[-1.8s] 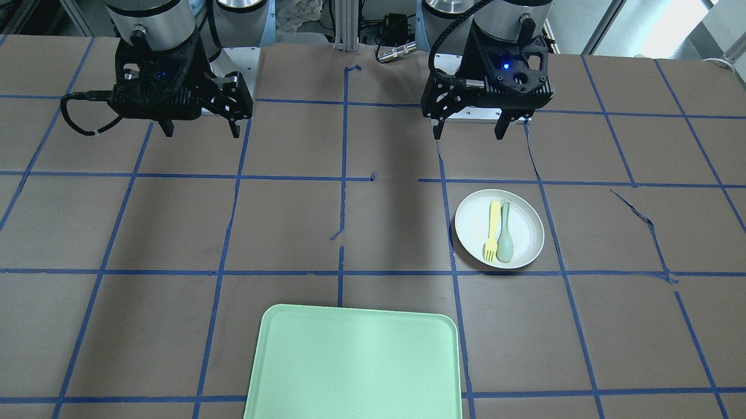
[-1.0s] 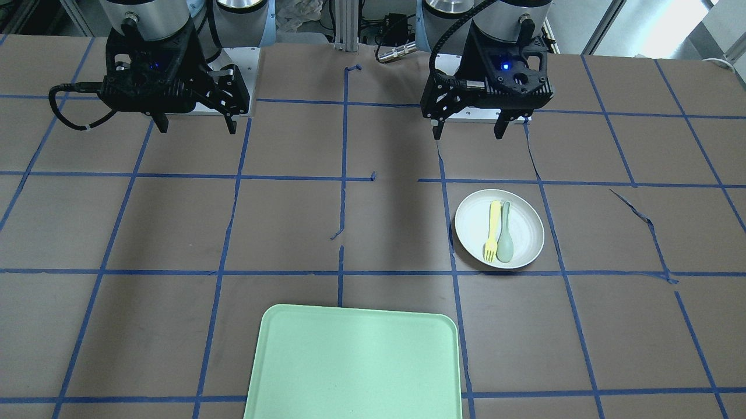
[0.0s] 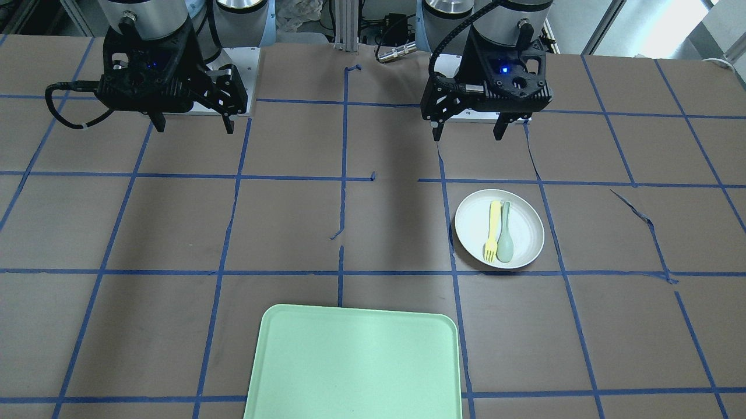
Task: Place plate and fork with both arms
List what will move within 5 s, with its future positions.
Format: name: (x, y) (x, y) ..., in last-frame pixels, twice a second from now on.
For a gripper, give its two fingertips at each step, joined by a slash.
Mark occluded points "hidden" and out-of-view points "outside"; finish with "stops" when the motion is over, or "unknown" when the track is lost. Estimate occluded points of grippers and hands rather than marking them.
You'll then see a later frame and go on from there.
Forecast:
white round plate: (499, 228) (499, 228) (499, 228) (499, 228) (499, 229) (498, 233) (496, 236) (488, 249) (440, 305) (401, 351) (390, 364)
yellow plastic fork: (492, 230) (492, 230) (492, 230) (492, 230) (492, 231) (490, 235) (489, 240) (480, 252) (433, 307) (395, 353) (384, 367)
grey-green plastic spoon: (505, 234) (505, 234) (505, 234) (505, 234) (505, 234) (504, 238) (503, 241) (495, 252) (449, 306) (412, 350) (403, 365)
robot's left gripper: (493, 137)/(438, 138) (496, 141)/(440, 141) (497, 141)/(442, 142) (519, 153)/(465, 158) (565, 207)/(524, 215) (551, 221)/(522, 226) (535, 227)/(528, 228) (527, 238)/(526, 238) (492, 283)/(491, 283) (443, 346)/(441, 347) (421, 378)/(419, 378)

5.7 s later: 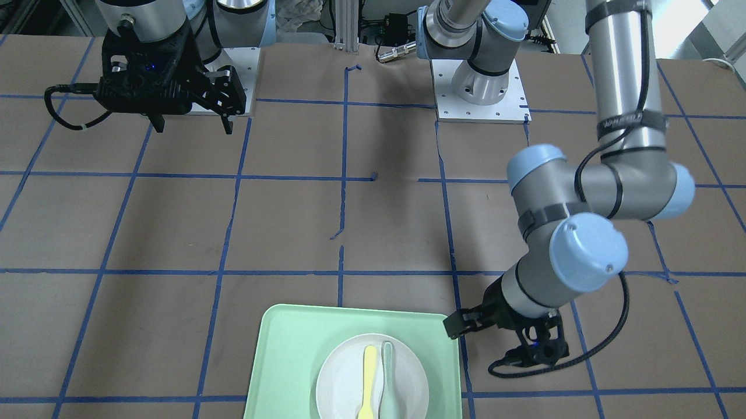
yellow plastic fork: (368, 388) (368, 388) (368, 388) (368, 388) (368, 388) (368, 388) (359, 387) (342, 387) (324, 386) (309, 381) (294, 377)
robot's left gripper: (500, 311)/(457, 322) (526, 196)/(476, 206) (500, 143)/(447, 147) (496, 137)/(443, 141) stops
robot's right gripper: (229, 133)/(166, 132) (232, 137)/(170, 135) (273, 195)/(213, 197) (351, 311)/(296, 311) (373, 361)/(333, 360) (384, 370)/(347, 369) (381, 371)/(359, 370) (375, 372)/(364, 371) (329, 369)/(316, 369) (297, 355)/(284, 356) (296, 323)/(247, 326)

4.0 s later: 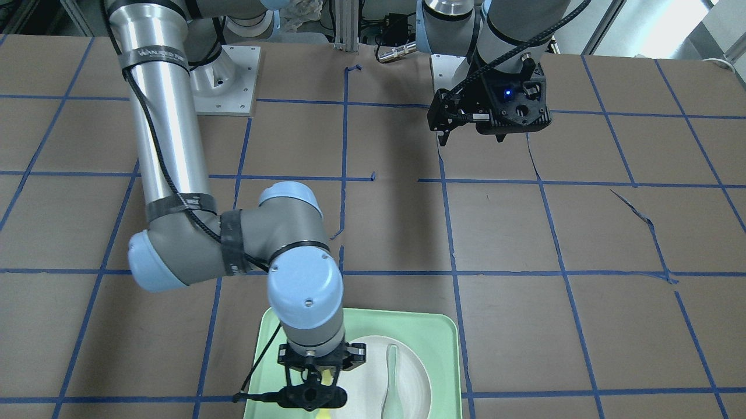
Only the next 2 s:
yellow plastic fork: (325, 386) (310, 382) (295, 377) stops
robot's right gripper: (334, 370)/(322, 370) (297, 356)/(284, 356) (298, 327)/(252, 330) (217, 220)/(155, 219) (201, 144)/(137, 142)

